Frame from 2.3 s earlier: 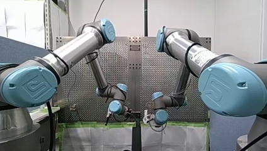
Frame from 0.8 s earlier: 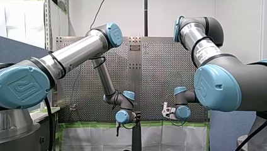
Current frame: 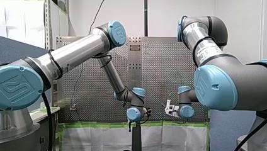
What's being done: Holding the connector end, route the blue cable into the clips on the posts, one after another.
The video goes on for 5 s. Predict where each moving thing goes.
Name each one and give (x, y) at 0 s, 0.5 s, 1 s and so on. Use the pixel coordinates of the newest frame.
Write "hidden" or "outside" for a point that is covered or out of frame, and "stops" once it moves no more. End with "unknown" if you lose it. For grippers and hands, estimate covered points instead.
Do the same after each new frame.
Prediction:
robot's left gripper: (150, 112) (152, 115) (153, 114) (156, 114) (161, 112) (162, 111) (162, 113) (164, 111) (162, 110) (161, 108) (160, 111)
robot's right gripper: (177, 112) (175, 112) (178, 112) (182, 111) (186, 109) (184, 108) (186, 107) stops

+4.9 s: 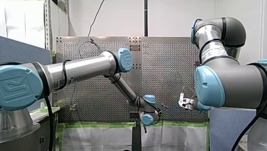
robot's left gripper: (160, 111) (161, 109) (159, 109) (157, 109) (159, 109) (159, 110) (162, 103) (164, 104) (164, 107) (167, 109) (167, 109)

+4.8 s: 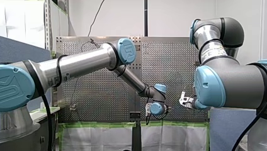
robot's left gripper: (167, 109) (167, 109) (166, 110) (165, 110) (165, 110) (166, 104) (168, 96) (166, 86) (163, 80) (158, 75) (152, 72)

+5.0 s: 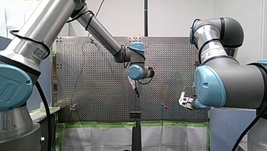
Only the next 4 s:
robot's left gripper: (152, 72) (145, 67) (140, 61) (134, 71) (126, 88) (121, 95) stops
robot's right gripper: (188, 105) (188, 106) (188, 105) (190, 97) (190, 90) stops

